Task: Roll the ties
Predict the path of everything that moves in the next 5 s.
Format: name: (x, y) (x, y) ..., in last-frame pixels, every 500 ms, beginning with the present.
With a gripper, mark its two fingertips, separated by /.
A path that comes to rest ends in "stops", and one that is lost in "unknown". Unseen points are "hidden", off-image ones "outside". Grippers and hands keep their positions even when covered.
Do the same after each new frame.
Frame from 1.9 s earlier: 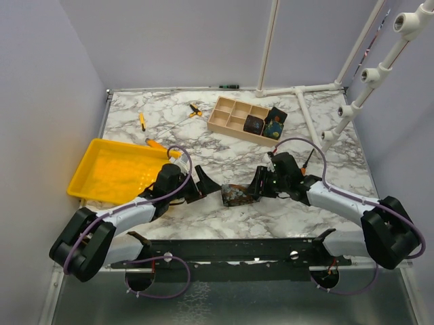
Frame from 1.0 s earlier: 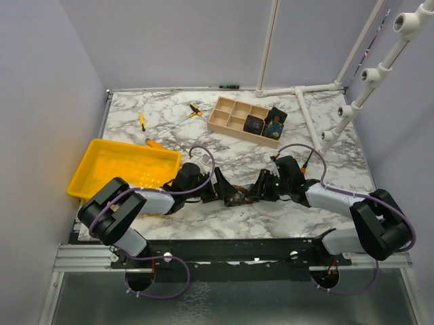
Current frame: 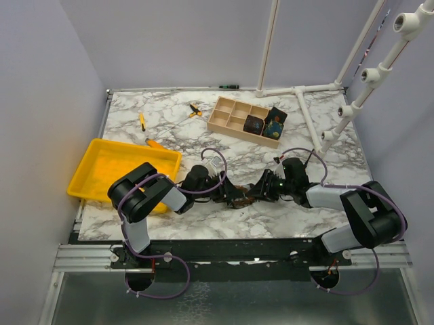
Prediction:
robot's left gripper: (239, 196)/(244, 194) (238, 198)/(249, 193) (232, 203)/(245, 194) (234, 207)/(247, 198) (235, 207)/(247, 198) (236, 207)/(248, 198) (226, 204)/(241, 197) (220, 198)/(237, 192) (229, 198)/(245, 194) (239, 199)/(251, 197) (243, 203)/(248, 202)
robot's right gripper: (248, 194)/(253, 197) (250, 195)/(255, 198) (253, 194)/(262, 197) (253, 186)/(262, 189) (256, 193)/(262, 195) (259, 195)/(267, 198) (256, 195)/(265, 198) (256, 201)/(264, 203) stops

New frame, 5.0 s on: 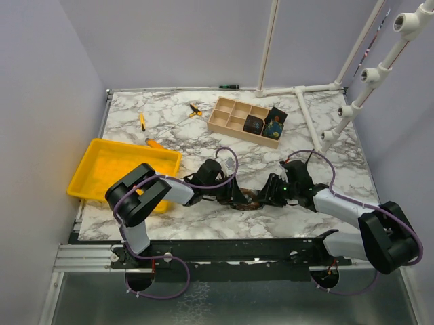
brown floral tie: (246, 199) (246, 201) (223, 169) (213, 169) (208, 169) (208, 170) (208, 171) (206, 173) (206, 173) (206, 171) (209, 158)
wooden compartment box: (245, 122) (245, 122) (245, 122) (245, 122) (245, 123) (245, 125) (244, 126) (232, 138) (229, 142) (229, 142) (226, 151)
dark maroon rolled tie: (254, 125) (254, 125) (254, 125) (254, 125) (253, 126) (252, 127) (250, 129) (236, 141) (232, 146) (232, 146) (227, 155)
blue and gold rolled tie: (273, 130) (273, 130) (273, 130) (273, 130) (272, 131) (271, 134) (269, 137) (253, 151) (249, 156) (250, 156) (243, 168)
black and orange rolled tie: (277, 116) (277, 116) (277, 116) (277, 116) hidden hidden hidden hidden (258, 143) (259, 143) (255, 155)
robot's left gripper: (243, 203)/(247, 202) (241, 204)/(244, 204) (222, 172)/(226, 172) (208, 172)/(212, 172) (207, 173)/(210, 173) (207, 174)/(211, 174) (207, 176)/(211, 176) (205, 178)/(209, 178) (205, 179)/(209, 179) (205, 179)/(209, 179) (204, 161)/(208, 160)
robot's right gripper: (256, 199)/(263, 202) (259, 185)/(272, 190) (266, 145)/(278, 154) (281, 131)/(293, 140) (282, 114)/(293, 123) (271, 119)/(283, 127) (259, 134)/(270, 142) (239, 147)/(250, 157) (245, 148)/(266, 156) (257, 116)/(276, 123) (255, 144)/(271, 153)

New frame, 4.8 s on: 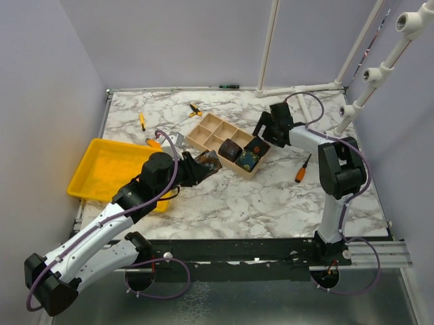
brown floral tie: (207, 164) (215, 146) (223, 138) (228, 145) (227, 151) (225, 151) (220, 153) stops
wooden compartment box: (227, 145) (223, 163) (221, 171) stops
dark maroon rolled tie: (230, 150) (221, 168) (217, 175) stops
blue and gold rolled tie: (247, 160) (234, 183) (229, 192) stops
black and orange rolled tie: (258, 147) (249, 172) (246, 181) stops
robot's left gripper: (204, 169)/(208, 169) (209, 145)/(214, 145) (226, 138)/(230, 137) (226, 149)/(229, 147) (221, 155)/(224, 154) (217, 156)/(221, 155) (213, 159)/(217, 157) (213, 160)/(217, 158) (214, 161)/(220, 158) (210, 161)/(229, 154) (204, 154)/(224, 149)
robot's right gripper: (254, 136)/(271, 143) (251, 162)/(266, 170) (258, 172)/(273, 181) (257, 172)/(273, 180) (258, 173)/(273, 180) (259, 176)/(275, 183) stops

